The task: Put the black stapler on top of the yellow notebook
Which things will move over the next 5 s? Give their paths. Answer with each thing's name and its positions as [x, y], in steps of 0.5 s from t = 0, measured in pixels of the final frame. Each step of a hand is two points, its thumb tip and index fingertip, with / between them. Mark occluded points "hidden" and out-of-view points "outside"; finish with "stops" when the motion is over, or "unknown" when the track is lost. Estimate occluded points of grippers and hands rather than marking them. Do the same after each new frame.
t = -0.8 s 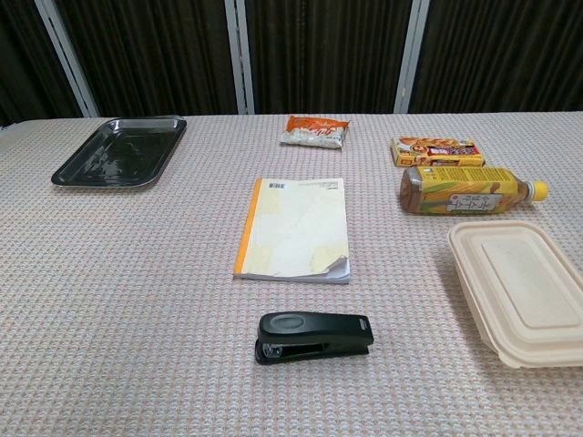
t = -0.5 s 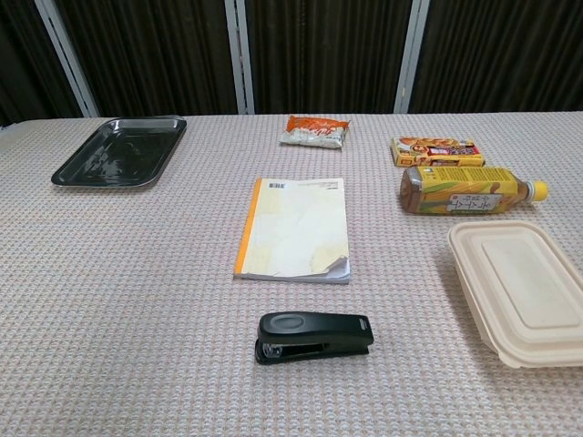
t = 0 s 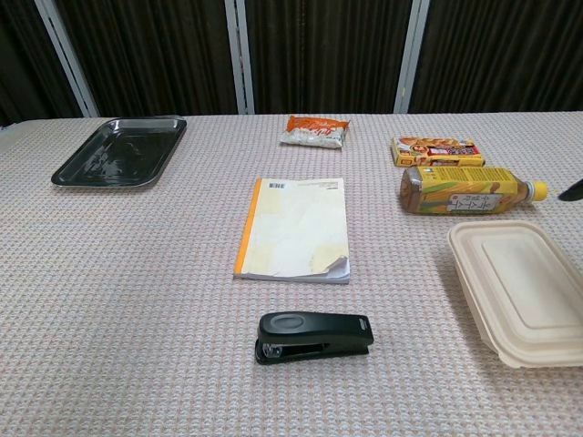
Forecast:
black stapler: [313, 336] [313, 336] [313, 336] [313, 336] [313, 337] [313, 339] [315, 334] [312, 313] [284, 269] [260, 242] [260, 213]
five-fingered robot hand: [581, 319]/[558, 198] [501, 336]/[436, 214] [416, 363]/[355, 254] [345, 384]/[288, 288] [328, 377]/[280, 300] [317, 365]/[290, 320] [313, 348]/[298, 316] [307, 325]/[295, 293] [280, 280]/[270, 249] [252, 250]/[243, 222] [254, 220]/[246, 195]

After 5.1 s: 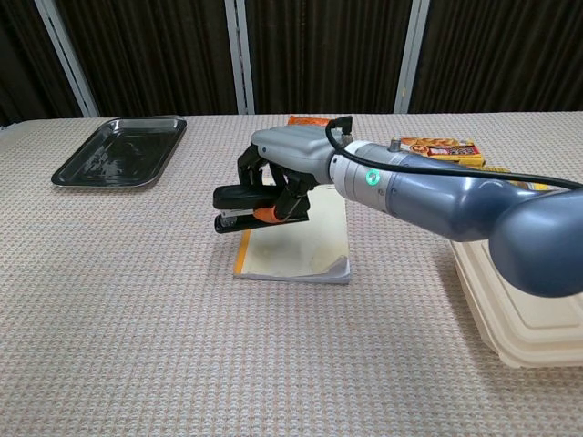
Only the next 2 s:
black stapler: [261, 208] [281, 208] [290, 222] stops
five-fingered robot hand: [254, 214]/[246, 189] [274, 215]/[268, 191] [283, 230]/[278, 206] [287, 230]/[259, 184] [295, 221]/[253, 160]

